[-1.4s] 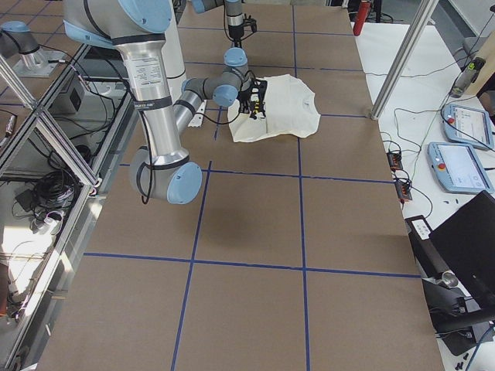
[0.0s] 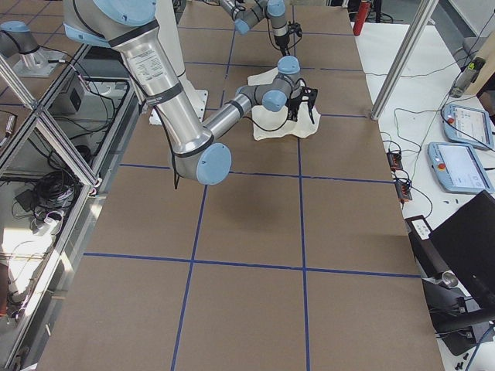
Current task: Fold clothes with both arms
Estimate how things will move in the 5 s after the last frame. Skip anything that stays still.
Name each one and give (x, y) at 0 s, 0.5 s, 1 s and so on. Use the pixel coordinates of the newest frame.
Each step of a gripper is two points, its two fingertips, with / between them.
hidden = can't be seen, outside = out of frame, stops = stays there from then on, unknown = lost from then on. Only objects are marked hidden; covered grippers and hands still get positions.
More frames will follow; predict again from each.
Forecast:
robot's left gripper: (286, 62)/(286, 62) (291, 69)/(292, 69) (292, 70)/(292, 70) (292, 70)/(292, 70) (294, 68)/(294, 68) (296, 66)/(297, 66) (297, 67)/(297, 67) (296, 67)/(297, 69) (294, 59)/(298, 68) (291, 54)/(296, 63) (290, 54)/(295, 63)
robot's right gripper: (294, 120)/(294, 120) (303, 123)/(302, 123) (303, 123)/(303, 124) (310, 122)/(309, 122) (315, 123)/(315, 124) (315, 124)/(315, 125) (312, 123)/(312, 124) (311, 123)/(310, 126) (307, 116)/(303, 128) (276, 123)/(272, 139) (263, 127)/(259, 142)

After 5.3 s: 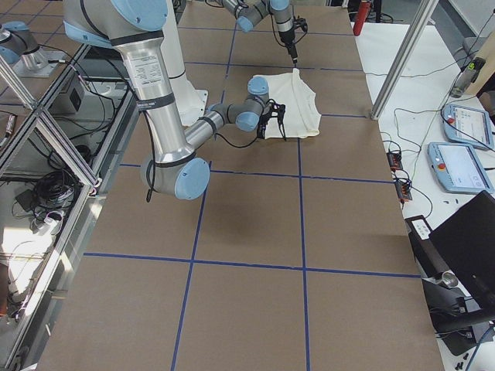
cream-colored shirt: (286, 105) (286, 105) (286, 105) (286, 105) (273, 118) (259, 132) (248, 139) (244, 140) stops
robot's left gripper: (290, 54)/(295, 63) (291, 54)/(295, 63) (291, 54)/(295, 63) (291, 54)/(295, 63) (290, 55)/(295, 63) (287, 58)/(292, 67) (284, 61)/(288, 69) (266, 71)/(270, 79) (236, 86)/(241, 93) (235, 93)/(239, 100) (236, 95)/(240, 101)
robot's right gripper: (265, 125)/(262, 138) (270, 129)/(267, 139) (269, 130)/(267, 141) (267, 134)/(267, 136) (258, 141)/(258, 142) (222, 153)/(222, 154) (200, 151)/(199, 152) (209, 136)/(205, 149) (233, 121)/(228, 139) (239, 119)/(234, 137) (241, 120)/(236, 138)

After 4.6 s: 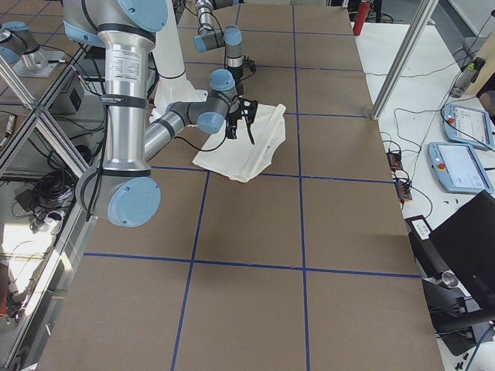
cream-colored shirt: (244, 140) (244, 140) (244, 140) (244, 140) (251, 132) (258, 124) (268, 120) (278, 115) (283, 113) stops
robot's left gripper: (235, 94)/(239, 101) (236, 95)/(240, 101) (239, 97)/(242, 102) (241, 100)/(242, 102) (251, 97)/(251, 97) (282, 87)/(282, 87) (312, 87)/(312, 87) (323, 92)/(323, 92) (325, 88)/(327, 93) (313, 76)/(317, 84) (294, 57)/(297, 64)
robot's right gripper: (240, 120)/(235, 137) (241, 120)/(236, 138) (241, 120)/(236, 138) (241, 120)/(236, 138) (242, 120)/(237, 138) (242, 120)/(237, 138) (243, 121)/(238, 139) (243, 122)/(238, 140) (245, 121)/(240, 139) (252, 117)/(248, 132) (250, 109)/(250, 122)

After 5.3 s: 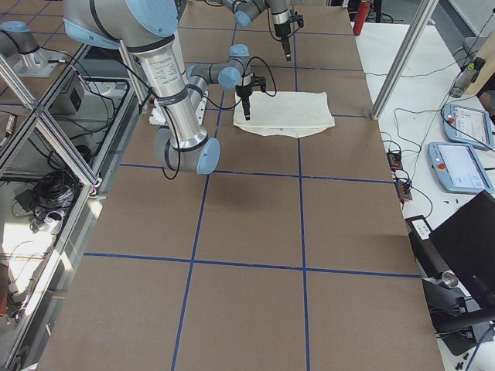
robot's left gripper: (287, 54)/(289, 61) (283, 56)/(285, 63) (282, 58)/(283, 65) (281, 59)/(283, 66) (280, 60)/(281, 67) (277, 63)/(278, 70) (276, 64)/(277, 71) (275, 64)/(276, 71) (260, 74)/(265, 80) (240, 85)/(246, 91) (236, 88)/(242, 95)
robot's right gripper: (246, 109)/(247, 120) (241, 115)/(243, 124) (239, 119)/(242, 128) (239, 121)/(242, 129) (242, 123)/(245, 131) (244, 129)/(247, 137) (247, 133)/(251, 142) (259, 117)/(263, 128) (261, 106)/(264, 118) stops

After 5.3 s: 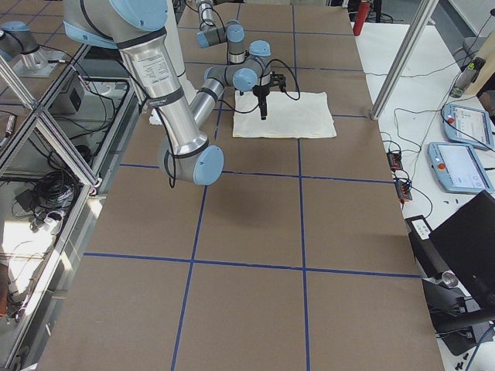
robot's right gripper: (261, 106)/(263, 119) (261, 106)/(264, 119) (262, 106)/(264, 119) (262, 106)/(265, 120) (257, 105)/(254, 118) (246, 107)/(239, 119) (243, 115)/(234, 126) (240, 121)/(232, 132) (239, 122)/(231, 133) (238, 124)/(233, 130) (239, 126)/(238, 126)

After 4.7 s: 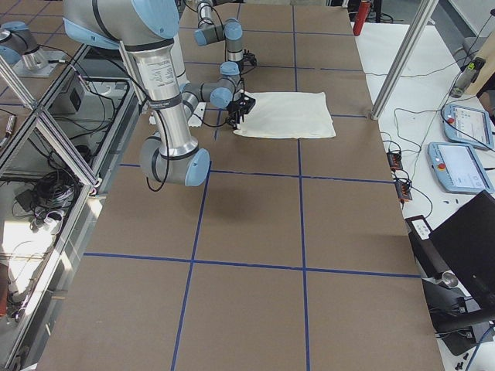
cream-colored shirt: (283, 114) (284, 114) (280, 113) (271, 111) (265, 111) (271, 112) (276, 113) (279, 113) (282, 113) (285, 113) (287, 111)
robot's left gripper: (238, 92)/(238, 92) (238, 92)/(238, 92) (236, 88)/(236, 88) (224, 82)/(224, 82) (219, 78)/(219, 78) (241, 72)/(241, 72) (266, 75)/(266, 75) (281, 79)/(281, 79) (288, 82)/(288, 82) (296, 86)/(296, 87) (306, 84)/(306, 84)
robot's right gripper: (237, 125)/(234, 129) (240, 123)/(240, 124) (238, 120)/(238, 120) (223, 109)/(223, 110) (221, 109)/(221, 109) (242, 108)/(241, 108) (263, 108)/(262, 108) (279, 109)/(279, 110) (290, 115)/(289, 115) (293, 118)/(291, 121) (303, 113)/(296, 124)

